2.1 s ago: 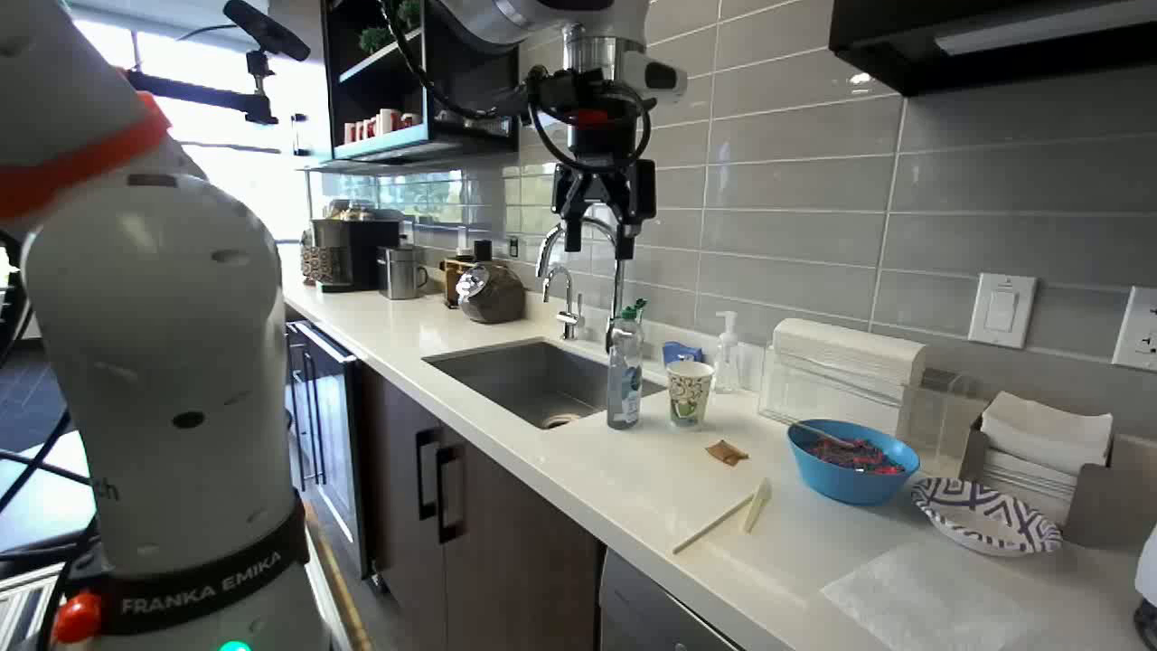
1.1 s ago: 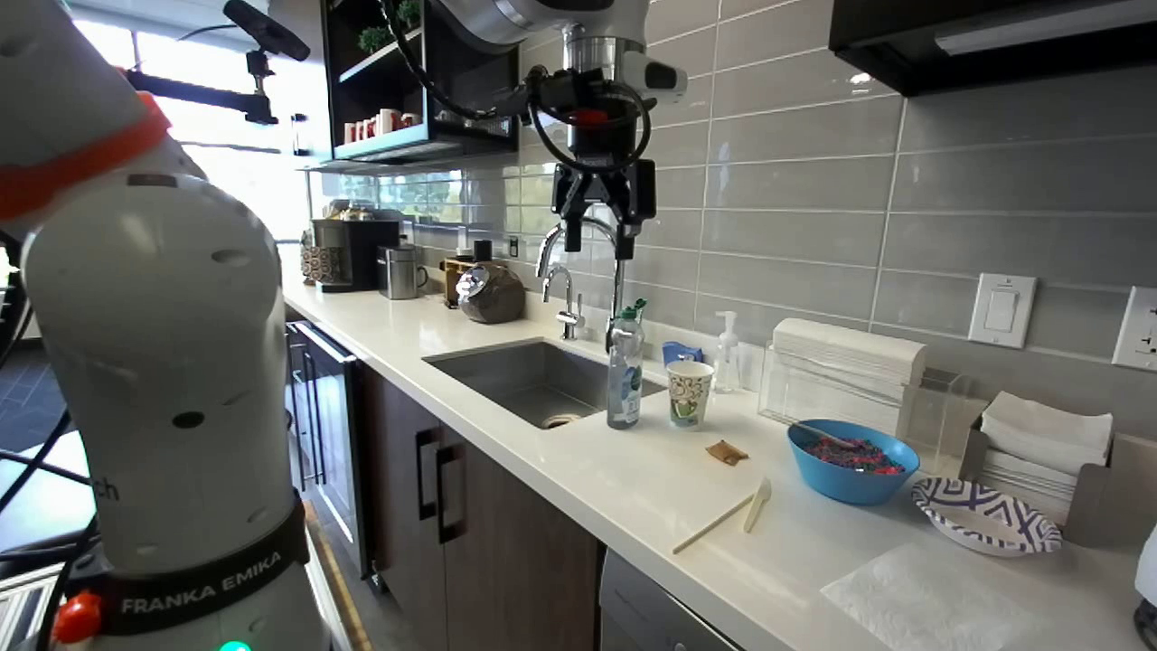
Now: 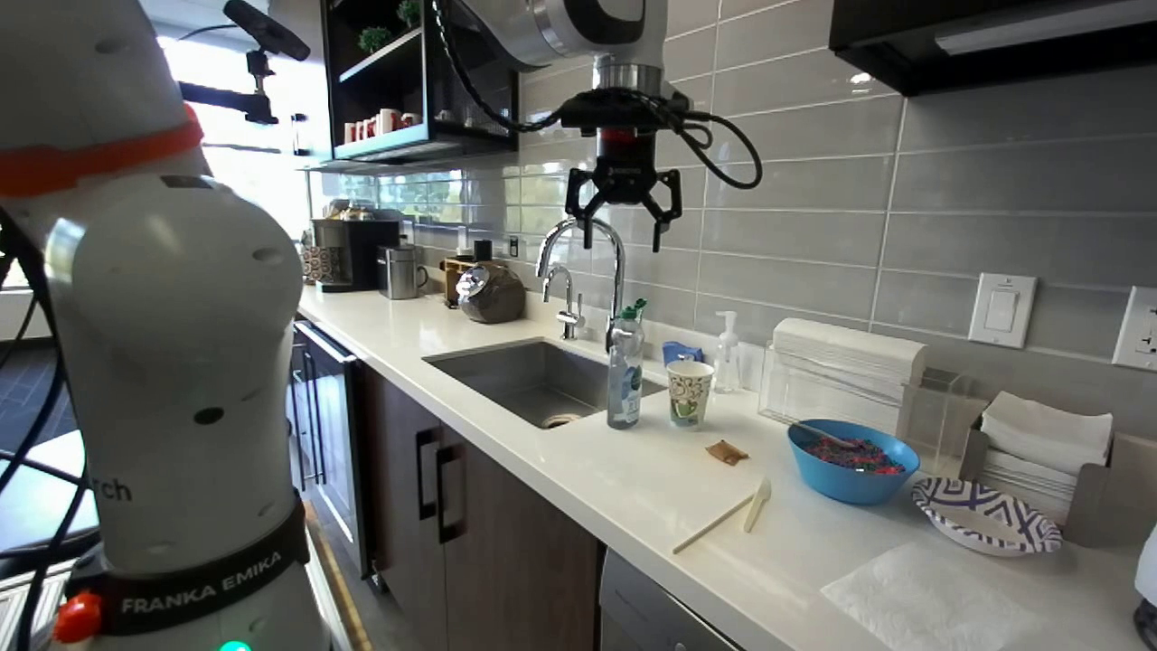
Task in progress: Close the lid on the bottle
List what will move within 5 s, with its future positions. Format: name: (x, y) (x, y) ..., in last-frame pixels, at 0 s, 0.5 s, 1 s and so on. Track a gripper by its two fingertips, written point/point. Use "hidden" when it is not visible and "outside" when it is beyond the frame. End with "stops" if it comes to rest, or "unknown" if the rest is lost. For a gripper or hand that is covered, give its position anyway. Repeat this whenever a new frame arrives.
gripper: (655, 252)/(592, 250) (661, 261)/(607, 260) (657, 274)/(612, 274) (659, 270)/(615, 271) (663, 273)/(629, 277) (659, 283)/(632, 289) (651, 294)/(624, 295) (651, 297)/(624, 296) (656, 300)/(626, 300) stops

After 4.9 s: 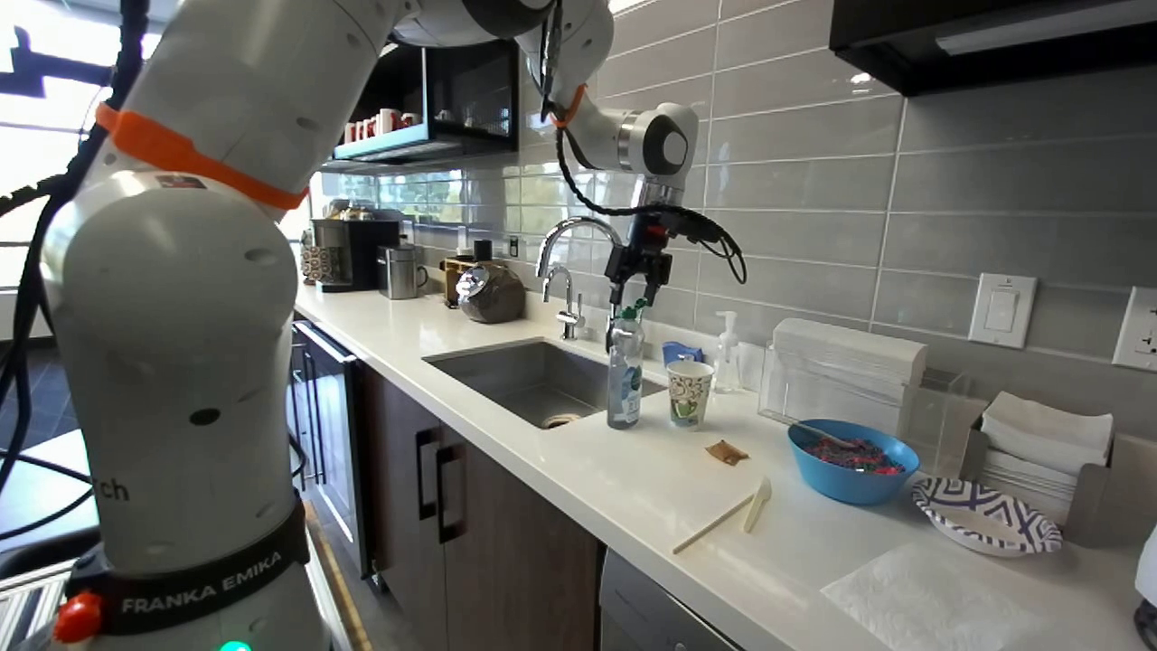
gripper: (647, 305)/(617, 304) (654, 308)/(625, 309) (652, 308)/(625, 310) (646, 306)/(626, 308) (642, 306)/(621, 309) (651, 305)/(628, 311) (648, 304)/(622, 312) (647, 306)/(622, 314) (645, 310)/(634, 315) (649, 304)/(631, 313) (647, 276)/(616, 288)

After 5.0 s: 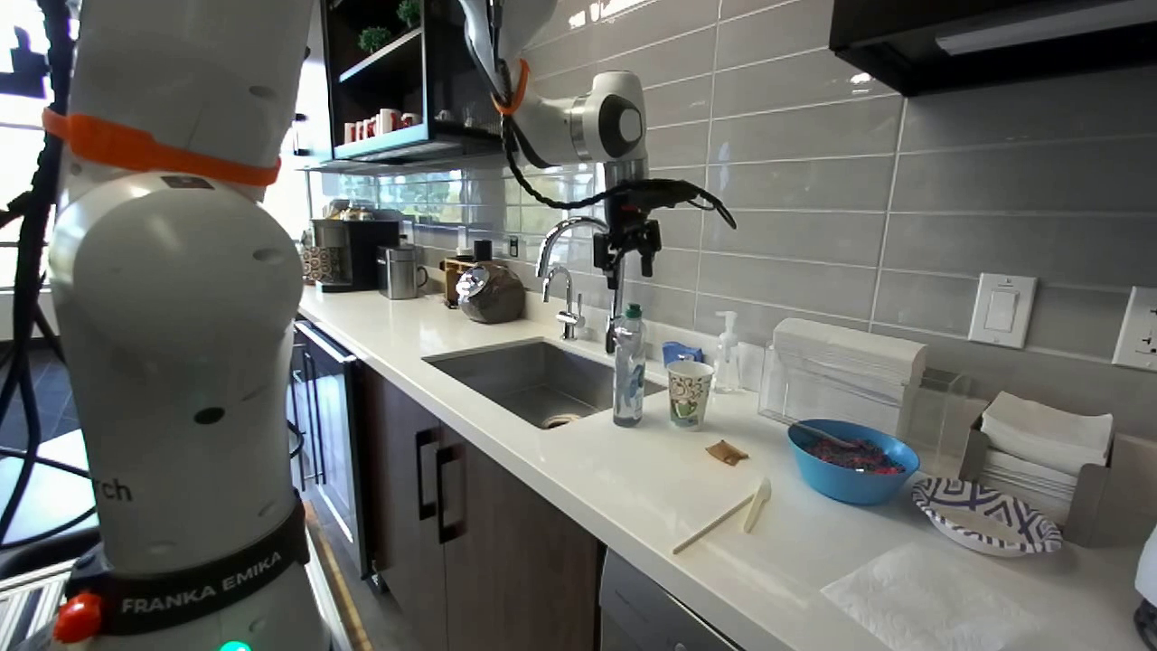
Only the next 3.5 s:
gripper: (647, 276)/(616, 288) (652, 288)/(638, 293) (645, 299)/(645, 299) (636, 293)/(635, 293) (633, 301)/(633, 301) (634, 303)/(634, 303) (633, 287)/(628, 288) (645, 255)/(611, 258)

